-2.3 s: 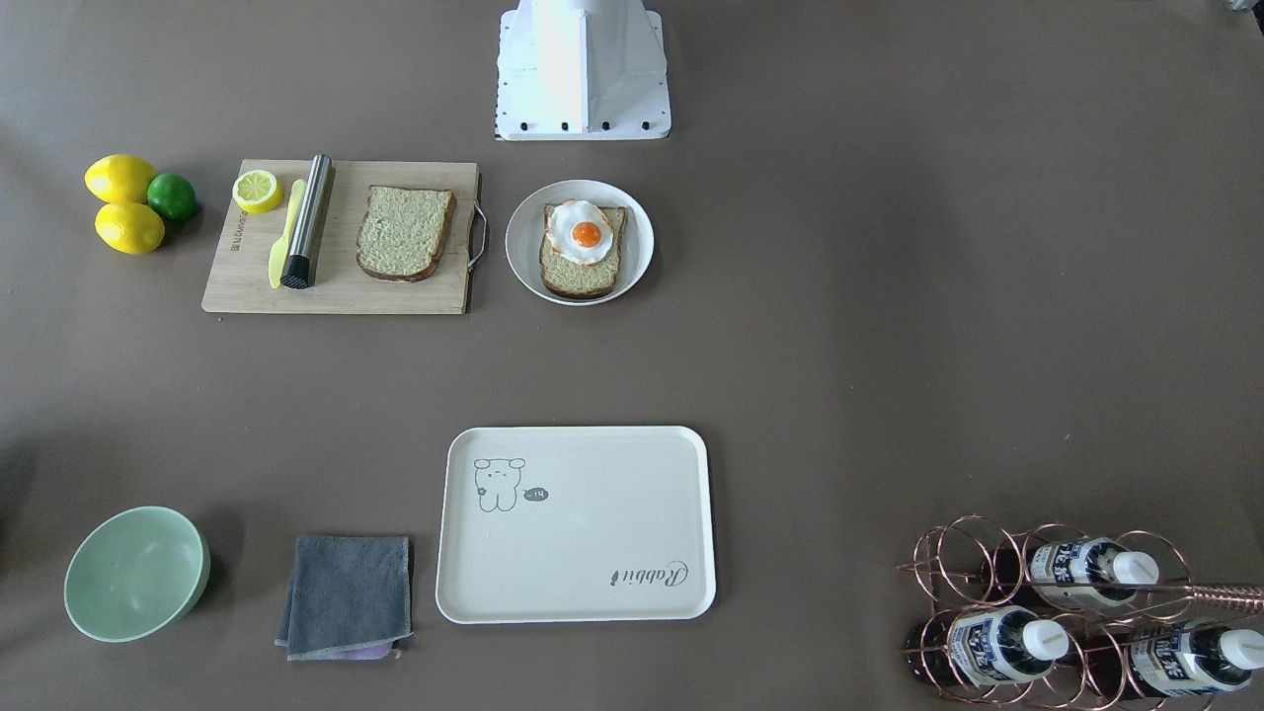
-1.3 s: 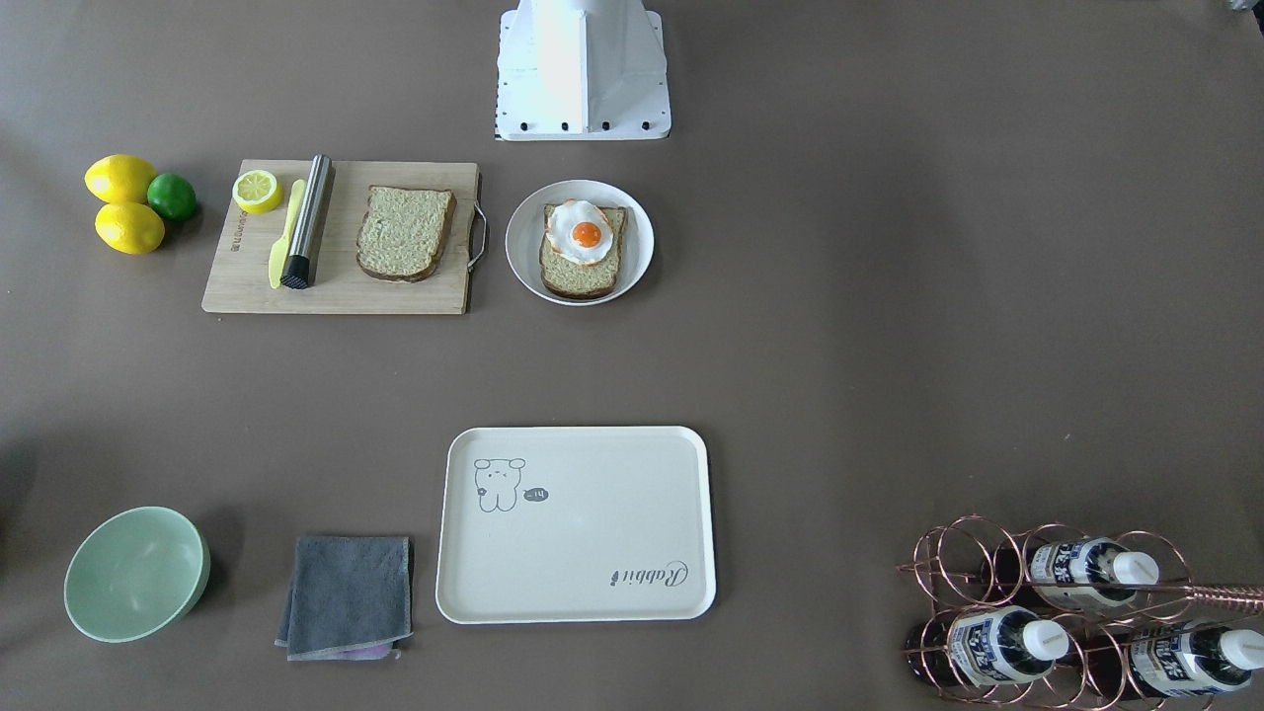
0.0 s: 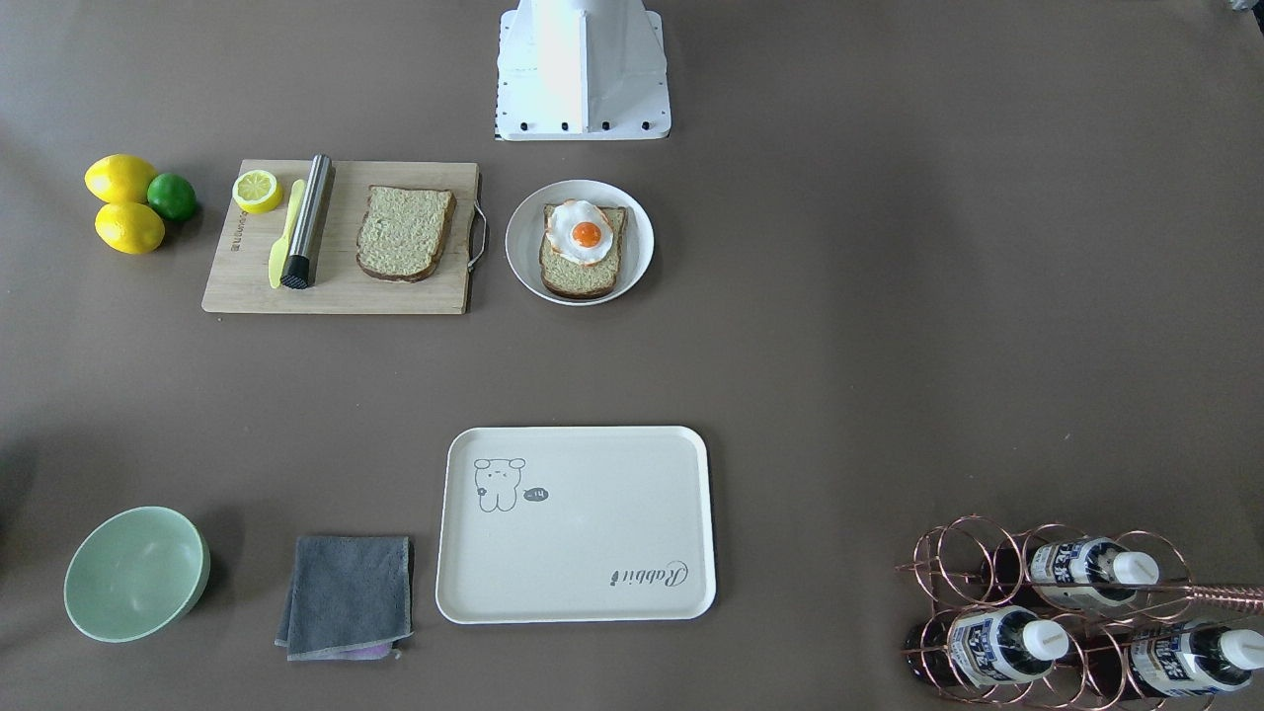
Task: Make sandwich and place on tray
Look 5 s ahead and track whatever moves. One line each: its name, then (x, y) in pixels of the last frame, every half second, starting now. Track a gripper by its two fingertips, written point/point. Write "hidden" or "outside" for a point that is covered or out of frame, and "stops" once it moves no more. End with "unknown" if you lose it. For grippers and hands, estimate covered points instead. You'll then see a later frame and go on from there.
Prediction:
robot's left gripper: outside outside outside outside outside outside outside outside/(1226, 271) outside/(1187, 264) (1193, 340)/(1105, 290) (1175, 333)/(1093, 295)
robot's right gripper: outside outside outside outside outside outside outside outside outside (243, 283)/(162, 300) (331, 257)/(256, 270)

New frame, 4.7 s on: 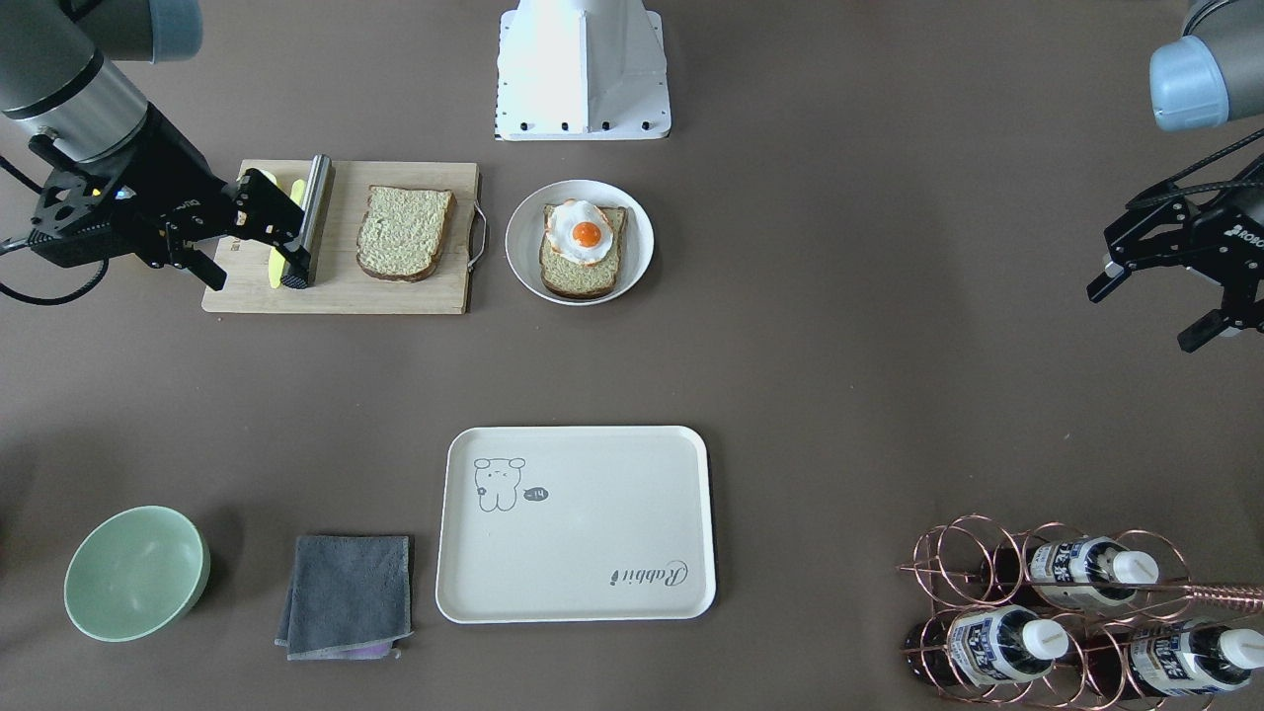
plain bread slice: (405, 233) (405, 233) (405, 233) (405, 233) (405, 233) (405, 233) (405, 233) (408, 233) (413, 233) (421, 228) (438, 221)
robot's left gripper: (1181, 343)/(1095, 297) (1178, 333)/(1095, 298) (1154, 333)/(1074, 304) (1127, 338)/(1049, 316) (1122, 335)/(1043, 312) (1121, 335)/(1042, 311) (1120, 337)/(1040, 313) (1116, 339)/(1037, 314) (1115, 340)/(1035, 316) (1111, 345)/(1032, 320) (1109, 352)/(1029, 327)
robot's right gripper: (301, 266)/(223, 283) (333, 252)/(259, 264) (373, 241)/(303, 249) (370, 224)/(307, 233) (403, 210)/(342, 219) (397, 214)/(338, 220) (395, 221)/(343, 226) (393, 228)/(349, 232) (384, 228)/(368, 230) (382, 224)/(380, 224) (388, 209)/(387, 210)

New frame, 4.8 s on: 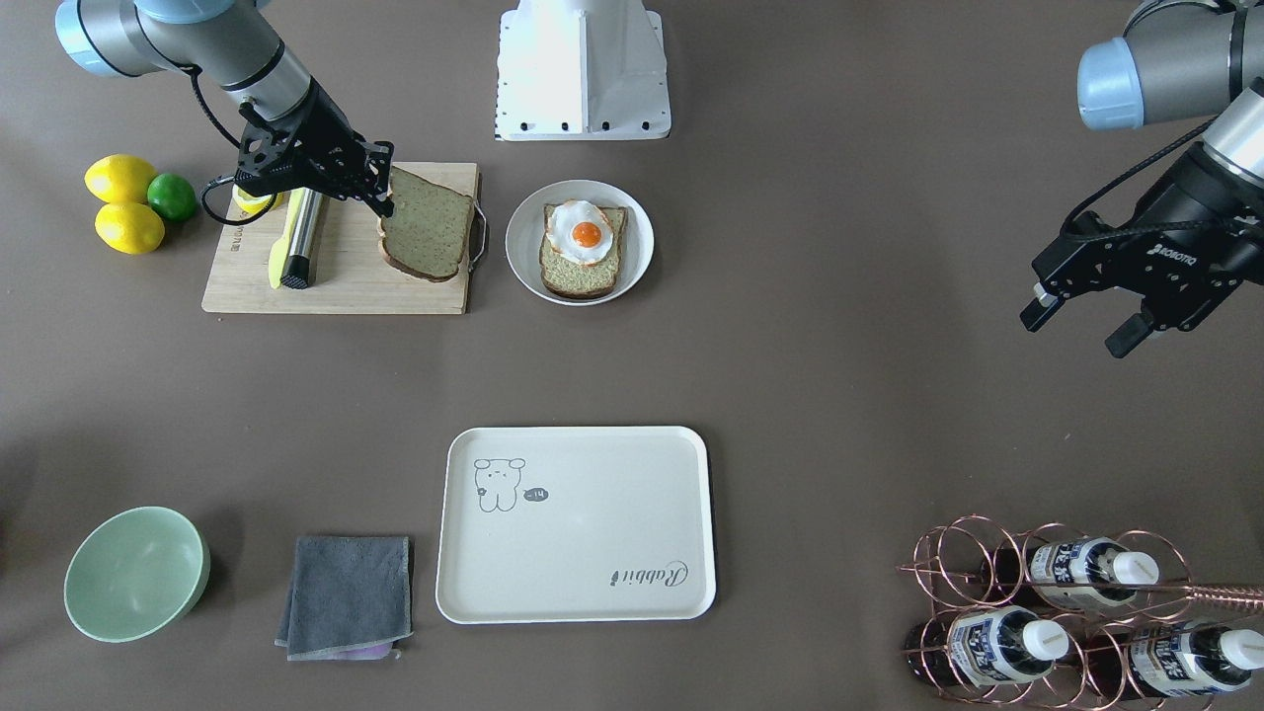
plain bread slice: (427, 223) (457, 218) (491, 212) (545, 202) (565, 209) (576, 220) (582, 223) stops
robot's left gripper: (1110, 350)/(1030, 325) (1109, 354)/(1029, 330) (1110, 363)/(1031, 340) (1110, 367)/(1031, 344) (1110, 373)/(1030, 351) (1104, 374)/(1025, 352) (1103, 376)/(1024, 354) (1103, 376)/(1024, 354) (1103, 378)/(1024, 356) (1065, 372)/(987, 351) (931, 345)/(857, 328)
robot's right gripper: (388, 213)/(387, 213) (405, 201)/(404, 202) (447, 201)/(446, 202) (506, 188)/(505, 189) (534, 204)/(533, 205) (540, 209)/(539, 209) (546, 211)/(545, 211) (544, 217)/(541, 218) (552, 205)/(522, 222) (509, 213)/(471, 237) (394, 280)/(349, 302)

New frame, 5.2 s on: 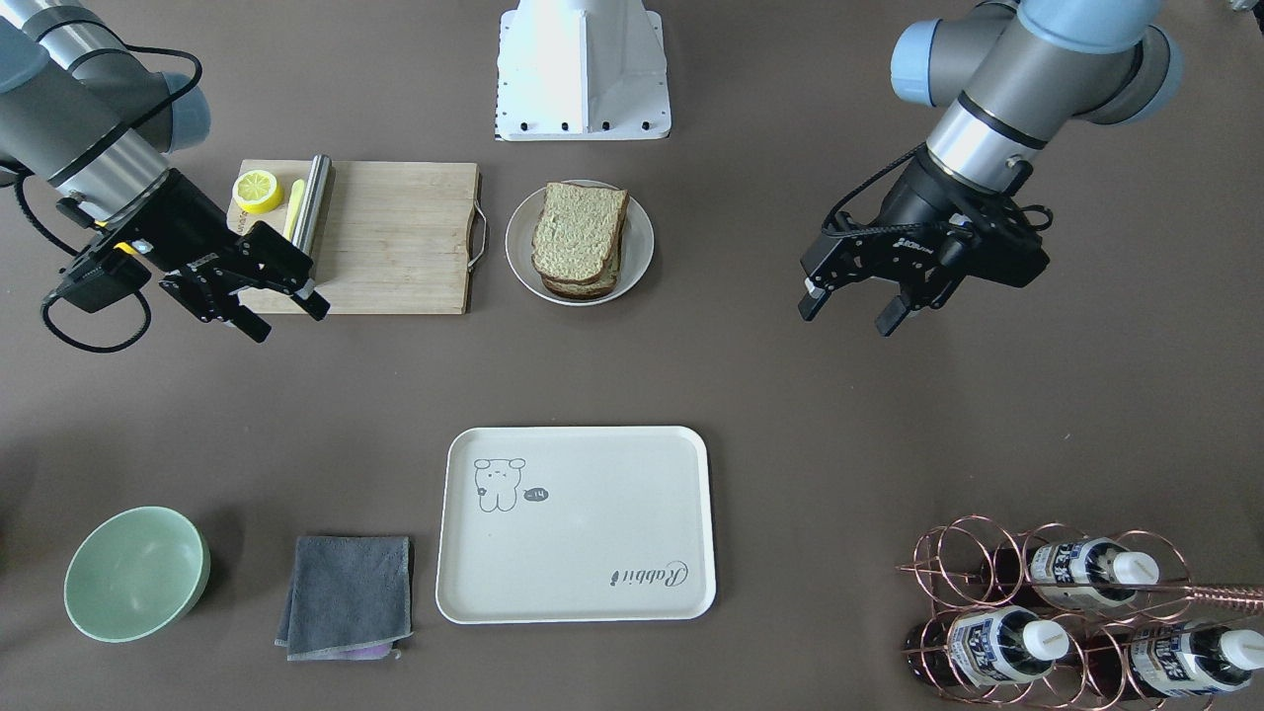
robot's left gripper: (879, 331)/(808, 316) (809, 303)/(742, 289) (742, 267)/(679, 255) (691, 230)/(635, 217) (683, 236)/(637, 226) (667, 244)/(630, 237) (660, 249)/(630, 242) (660, 252)/(635, 247) (659, 252)/(635, 247) (657, 253)/(637, 249) (647, 252)/(642, 251)
robot's right gripper: (323, 315)/(268, 335) (178, 356)/(103, 369) outside outside stops

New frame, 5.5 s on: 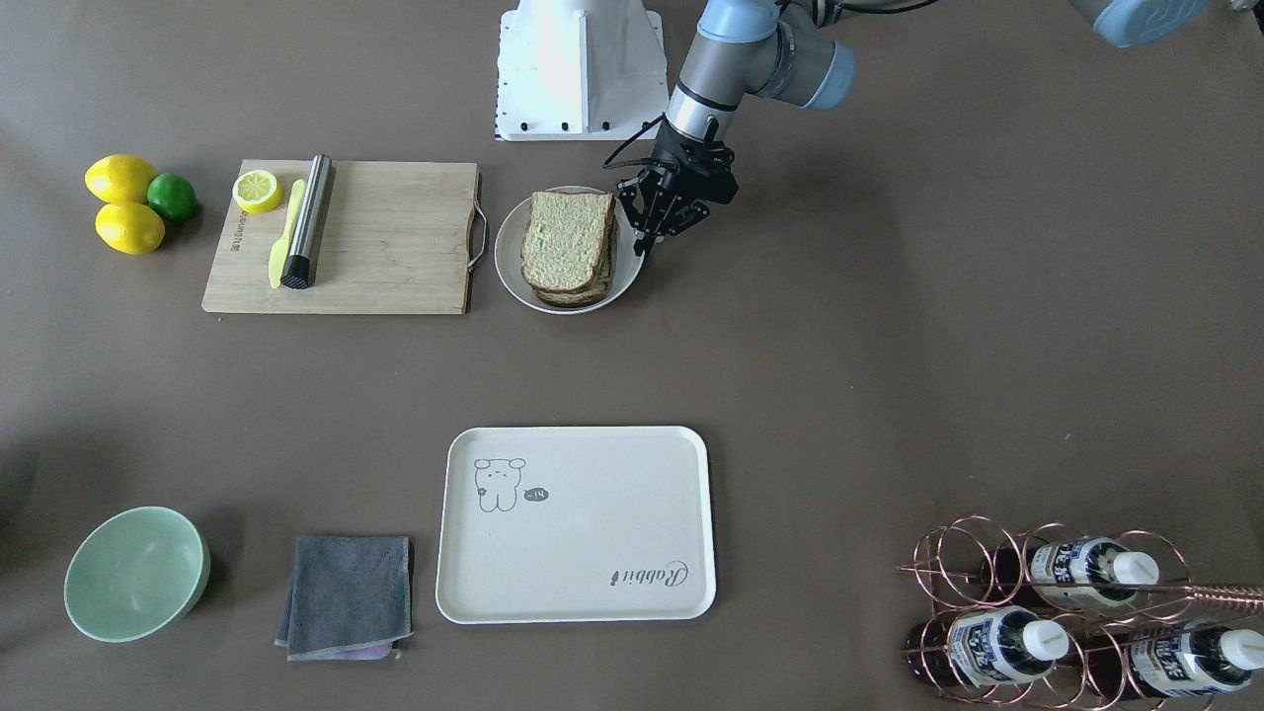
plain bread slice: (567, 241) (552, 249) (537, 257) (531, 293) (529, 356) (541, 434) (560, 508) (565, 520) stops
round white plate: (569, 249) (553, 257) (538, 265) (531, 301) (530, 363) (543, 441) (562, 516) (568, 527) stops
bread slice with fried egg: (573, 257) (558, 265) (543, 273) (537, 309) (536, 371) (549, 446) (568, 518) (573, 529) stops
robot's left gripper: (642, 255)/(640, 254) (638, 259)/(636, 259) (615, 262)/(613, 261) (616, 279)/(614, 279) (614, 338)/(612, 338) (626, 423)/(624, 424) (642, 478)/(641, 479) (646, 481)/(644, 482) (661, 477)/(642, 485) (696, 471)/(640, 489) (759, 443)/(692, 446)

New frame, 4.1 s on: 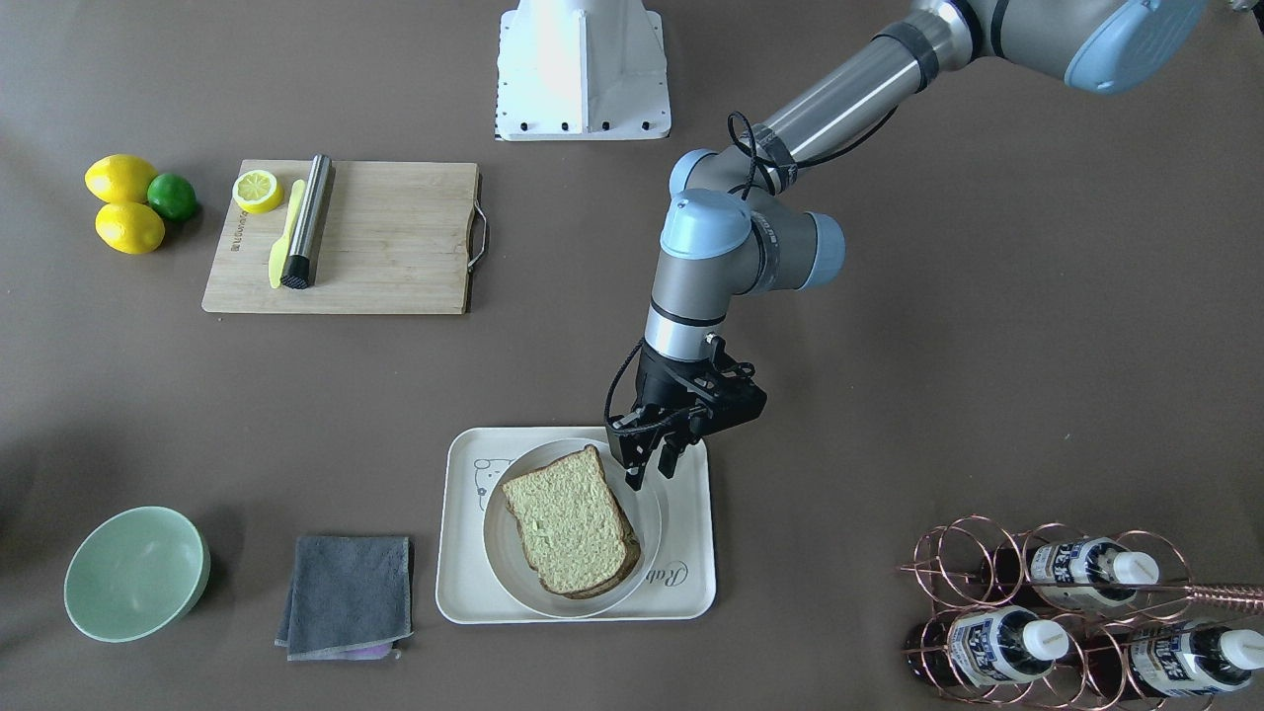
robot's left gripper: (664, 476)/(638, 485) (716, 467)/(655, 484) (778, 431)/(709, 428) (868, 406)/(795, 393) (998, 403)/(922, 387) (1237, 384)/(1146, 363) outside outside outside stops

